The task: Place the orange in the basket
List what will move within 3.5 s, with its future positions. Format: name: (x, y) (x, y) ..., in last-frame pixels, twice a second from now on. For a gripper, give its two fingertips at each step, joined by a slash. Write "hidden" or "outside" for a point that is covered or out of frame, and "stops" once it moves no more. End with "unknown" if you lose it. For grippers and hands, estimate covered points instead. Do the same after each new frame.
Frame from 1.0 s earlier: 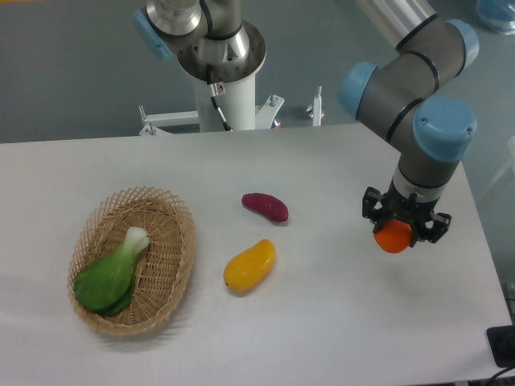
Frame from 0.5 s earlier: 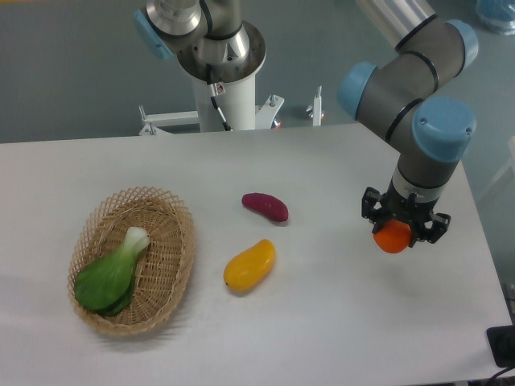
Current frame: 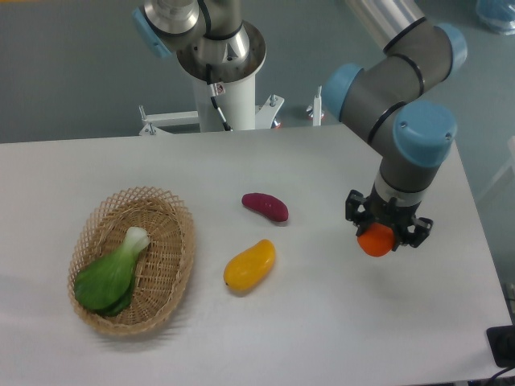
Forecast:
orange: (376, 239) (328, 256) (243, 272) (158, 288) (143, 291) (156, 285) (158, 280) (158, 280)
gripper: (390, 245)/(364, 234) (344, 260)/(318, 249) (263, 290)/(237, 277) (168, 297)/(145, 280) (136, 305)/(112, 286) (134, 305)/(100, 278) (180, 291)/(141, 268) (295, 279)/(251, 260)

